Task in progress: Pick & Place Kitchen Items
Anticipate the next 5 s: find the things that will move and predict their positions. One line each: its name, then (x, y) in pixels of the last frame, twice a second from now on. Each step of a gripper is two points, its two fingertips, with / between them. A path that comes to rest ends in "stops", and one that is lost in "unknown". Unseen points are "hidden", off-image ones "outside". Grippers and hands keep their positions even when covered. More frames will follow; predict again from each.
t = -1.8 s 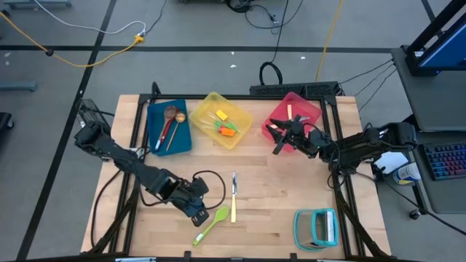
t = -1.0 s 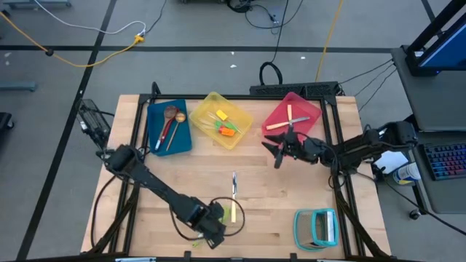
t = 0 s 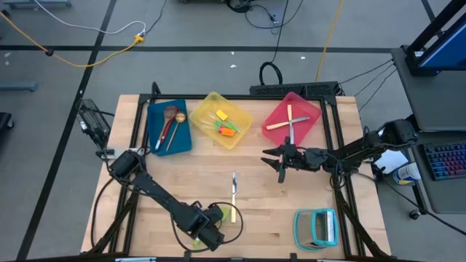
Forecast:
green plastic spoon: (211, 225) (213, 220) (215, 214) (223, 190) (223, 158) (208, 131) (175, 129) stops
robot's left gripper: (210, 222)/(214, 228) (208, 219)/(212, 225) (210, 209)/(211, 211) (222, 180)/(223, 181) (218, 151)/(219, 152) (205, 123)/(206, 124) (167, 122)/(169, 122) (168, 122)/(170, 122) (170, 123)/(173, 124) (178, 123)/(181, 124) (209, 132)/(212, 133)
robot's right gripper: (261, 158)/(262, 152) (261, 158)/(262, 152) (261, 158)/(262, 152) (261, 158)/(262, 152) (261, 159)/(262, 153) (262, 162)/(263, 157) (263, 170)/(264, 165) (262, 169)/(263, 163) (262, 168)/(263, 162) (262, 165)/(262, 159) (261, 161)/(262, 155)

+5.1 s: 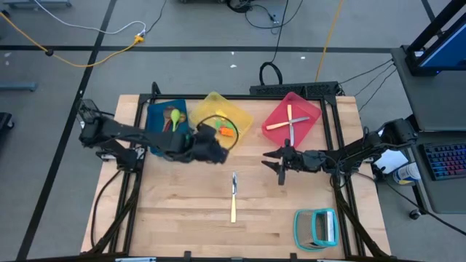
cream-handled knife: (234, 197) (234, 197) (234, 197) (234, 197) (235, 196) (237, 194) (233, 190) (227, 184) (220, 179) stops
robot's left gripper: (215, 137)/(218, 138) (241, 171)/(243, 174) (255, 196)/(257, 199) (244, 200)/(247, 203) (233, 205)/(236, 207) (233, 199)/(236, 202) (231, 193)/(237, 198) (230, 190)/(232, 191) (214, 176)/(215, 176) (208, 180)/(209, 181) (210, 174)/(214, 180)

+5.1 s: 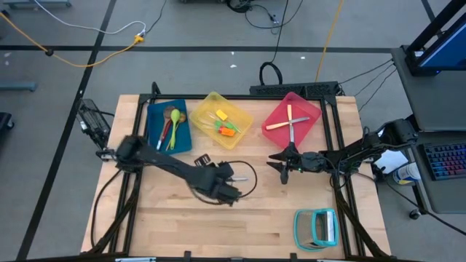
cream-handled knife: (223, 179) (223, 179) (223, 179) (222, 178) (222, 176) (222, 175) (222, 175) (213, 156) (191, 131) (194, 122) (205, 119)
robot's left gripper: (212, 170)/(216, 177) (219, 178)/(221, 186) (214, 175)/(215, 183) (211, 178)/(212, 185) (210, 178)/(211, 183) (212, 179)/(213, 183) (214, 179)/(215, 183) (204, 164)/(205, 168) (185, 137)/(188, 139) (186, 131)/(189, 132) (198, 128)/(201, 130)

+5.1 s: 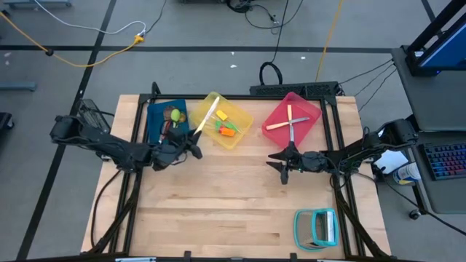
cream-handled knife: (206, 119) (209, 113) (231, 116) (254, 135) (259, 138) (262, 141) (261, 148) (270, 149) (273, 151) (274, 150) (276, 145)
robot's left gripper: (199, 129)/(202, 131) (202, 123)/(205, 126) (220, 123)/(224, 126) (244, 140)/(248, 144) (257, 144)/(261, 148) (253, 149)/(257, 152) (251, 156)/(255, 160) (258, 157)/(261, 161) (260, 159)/(263, 163) (262, 157)/(266, 161) (262, 152)/(265, 156)
robot's right gripper: (266, 162)/(267, 157) (266, 162)/(267, 156) (266, 151)/(268, 146) (266, 154)/(268, 148) (265, 157)/(267, 151) (267, 151)/(269, 146) (274, 155)/(274, 149) (275, 154)/(275, 148) (274, 146)/(274, 141) (274, 144)/(274, 143) (275, 137)/(275, 137)

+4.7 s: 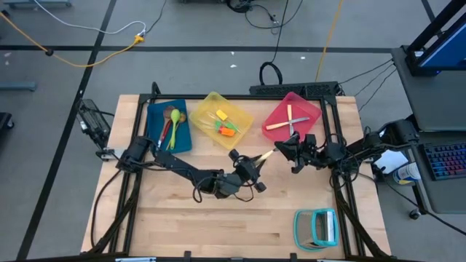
cream-handled knife: (275, 149) (277, 141) (277, 136) (283, 125) (290, 115) (299, 113) (302, 119) (300, 123) (297, 126) (296, 128) (296, 129)
cream-handled knife: (288, 123) (288, 123) (288, 123) (289, 123) (291, 122) (292, 122) (292, 122) (293, 123) (296, 127) (295, 129) (292, 129)
robot's left gripper: (263, 154)/(266, 158) (262, 151)/(265, 155) (261, 145)/(264, 149) (254, 138)/(259, 144) (255, 143)/(259, 148) (255, 146)/(259, 152) stops
robot's right gripper: (274, 142)/(274, 142) (275, 132)/(275, 132) (275, 128)/(275, 128) (277, 119)/(277, 119) (287, 108)/(287, 108) (302, 103)/(302, 103) (304, 110)/(304, 110) (303, 115)/(305, 115) (298, 112)/(301, 112) (295, 117)/(299, 118) (291, 125)/(294, 124)

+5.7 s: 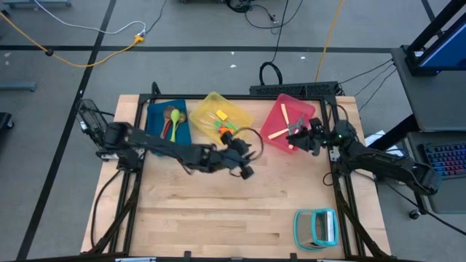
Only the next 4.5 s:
robot's left gripper: (254, 146)/(258, 152) (214, 129)/(217, 136) (186, 139)/(187, 147) (182, 145)/(181, 153) (185, 149)/(185, 156) (185, 151)/(184, 158) (184, 153)/(183, 161) (185, 151)/(184, 158) (185, 152)/(185, 159) (185, 144)/(185, 150)
robot's right gripper: (289, 140)/(286, 136) (301, 150)/(294, 145) (297, 151)/(292, 144) (292, 145)/(289, 137) (288, 146)/(286, 139) (295, 160)/(291, 154) (299, 156)/(296, 152) (293, 154)/(293, 154) (294, 161)/(294, 161) (304, 163)/(304, 163)

